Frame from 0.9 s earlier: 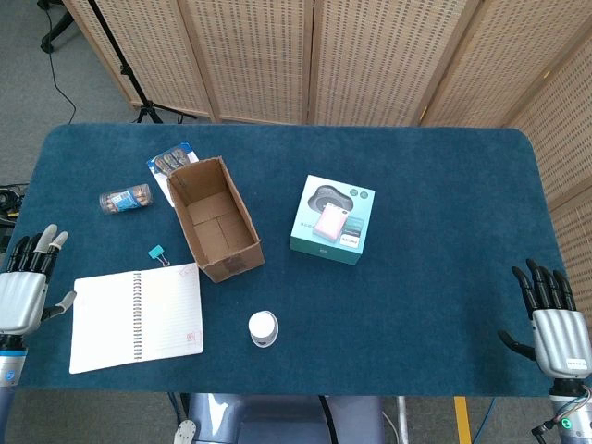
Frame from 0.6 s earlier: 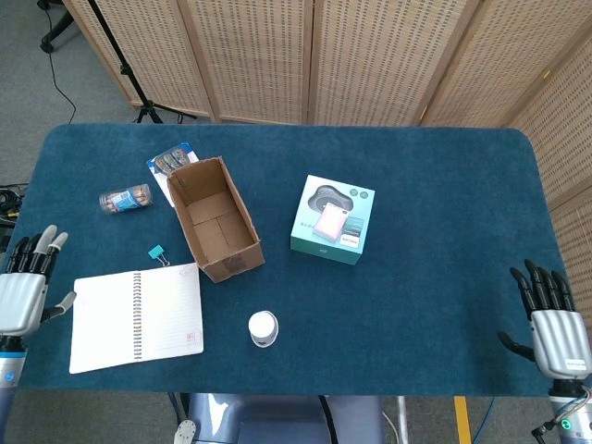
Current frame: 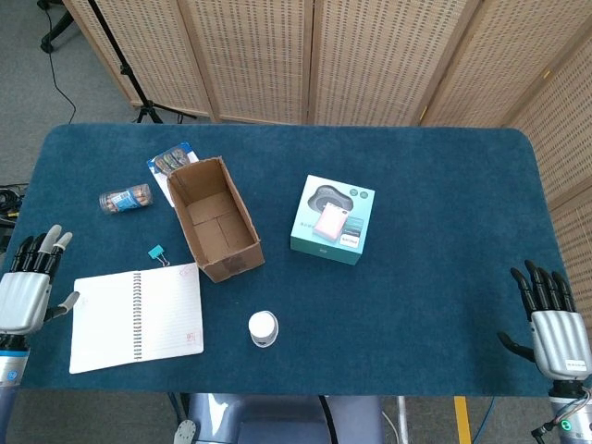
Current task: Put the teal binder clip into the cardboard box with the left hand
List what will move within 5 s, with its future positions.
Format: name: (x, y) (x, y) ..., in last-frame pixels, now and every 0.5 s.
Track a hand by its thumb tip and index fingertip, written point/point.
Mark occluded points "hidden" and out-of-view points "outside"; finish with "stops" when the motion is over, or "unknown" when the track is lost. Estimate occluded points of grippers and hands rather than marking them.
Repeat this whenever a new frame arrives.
left robot hand: (78, 293)/(70, 234) (80, 294)/(73, 235) (90, 282)/(87, 222) (113, 273)/(122, 234) (134, 268)/(142, 235) (151, 261)/(161, 232) (145, 259)/(158, 232) (148, 262)/(163, 237) (151, 261)/(166, 237) (156, 260)/(169, 240) (153, 258)/(162, 244)
right robot hand: (499, 333)/(512, 269) (496, 335)/(508, 270) (492, 336)/(501, 272) stops

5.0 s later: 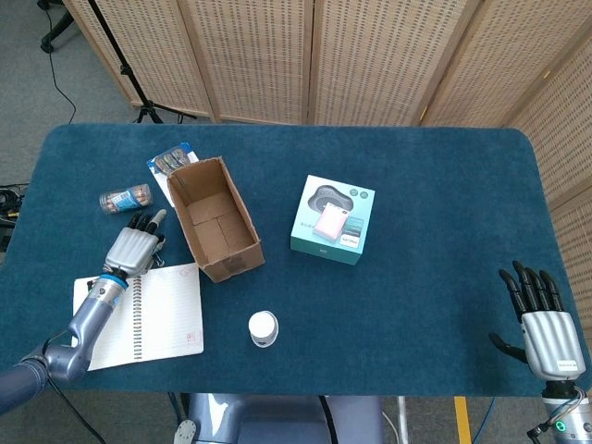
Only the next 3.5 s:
teal binder clip: (154, 255) (152, 247) (153, 242) (178, 229) (209, 221) (228, 242) (216, 247) (216, 247)
left robot hand: (153, 258)/(162, 244) (150, 250)/(158, 237) (152, 247)/(162, 231) (178, 235)/(185, 218) (208, 227)/(216, 210) (210, 228)/(221, 185) (179, 240)/(191, 192) (123, 284)/(133, 228)
right robot hand: (490, 334)/(500, 270) (489, 335)/(498, 271) (487, 335)/(494, 272) (487, 335)/(494, 272) (485, 335)/(492, 271) (483, 335)/(489, 271) (482, 336)/(488, 272) (477, 339)/(480, 276)

